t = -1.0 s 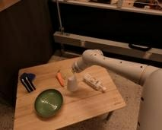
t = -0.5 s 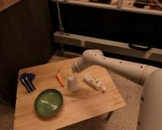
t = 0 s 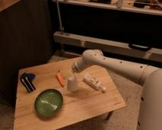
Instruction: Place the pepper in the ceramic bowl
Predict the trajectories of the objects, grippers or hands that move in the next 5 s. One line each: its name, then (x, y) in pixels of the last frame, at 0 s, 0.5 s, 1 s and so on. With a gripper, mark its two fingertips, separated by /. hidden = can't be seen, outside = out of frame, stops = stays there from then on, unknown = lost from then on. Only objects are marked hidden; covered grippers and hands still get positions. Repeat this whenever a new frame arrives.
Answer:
robot's right gripper: (63, 77)/(72, 67) (63, 77)/(72, 67) (63, 77)/(72, 67) (58, 75)/(66, 63) (54, 76)/(63, 63) (50, 75)/(59, 63) (52, 77)/(60, 67) (51, 78)/(59, 68) (51, 80)/(59, 70) (51, 81)/(60, 72) (52, 82)/(61, 74)

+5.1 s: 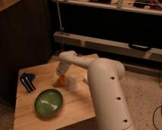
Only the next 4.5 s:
orange pepper: (60, 79) (60, 80) (59, 80) (58, 80) (58, 80) (60, 80) (59, 77) (57, 74) (54, 82) (51, 90)
robot's right gripper: (53, 81)/(60, 74) (53, 81)/(59, 74) (52, 81)/(59, 74) (54, 81)/(57, 77) (54, 81)/(57, 78) (55, 81)/(58, 77) (55, 74)/(58, 70) (52, 72)/(55, 67) (48, 82)/(50, 77) (44, 96)/(47, 84)

